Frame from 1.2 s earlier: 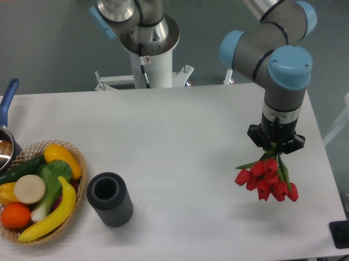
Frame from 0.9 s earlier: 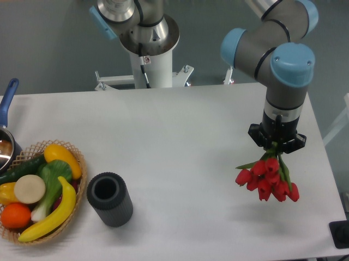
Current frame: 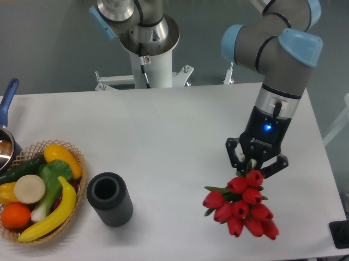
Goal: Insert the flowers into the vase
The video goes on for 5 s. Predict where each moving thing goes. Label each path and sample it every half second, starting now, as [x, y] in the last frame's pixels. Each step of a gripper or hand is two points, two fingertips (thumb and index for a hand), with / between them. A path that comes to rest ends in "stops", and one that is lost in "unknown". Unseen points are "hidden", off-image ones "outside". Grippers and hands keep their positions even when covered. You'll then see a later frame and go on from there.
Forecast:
red tulip bouquet: [242, 202] [188, 202] [129, 179] [106, 169] [93, 168] [95, 176] [97, 180] [96, 182] [92, 180] [91, 182] [92, 186]
gripper: [243, 188]/[243, 188] [193, 193]/[193, 193] [137, 177]/[135, 174] [102, 167]/[101, 164] [98, 169]/[97, 166] [101, 182]/[100, 179] [103, 183]/[100, 178] [106, 187]/[100, 177] [115, 194]/[99, 167] [130, 183]/[109, 152] [163, 173]/[137, 146]

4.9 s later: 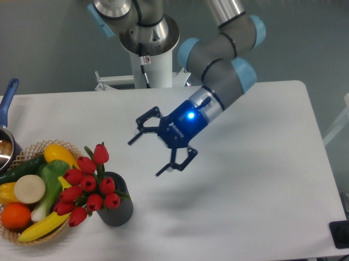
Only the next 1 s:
red tulip bouquet: [92, 186] [92, 186] [94, 151]
dark gray ribbed vase: [110, 200] [110, 200] [113, 171]
human hand: outside [127, 231]/[94, 214] [126, 191]/[98, 179]
gripper: [157, 174]/[132, 145] [217, 165]/[184, 147] [285, 140]/[250, 135]

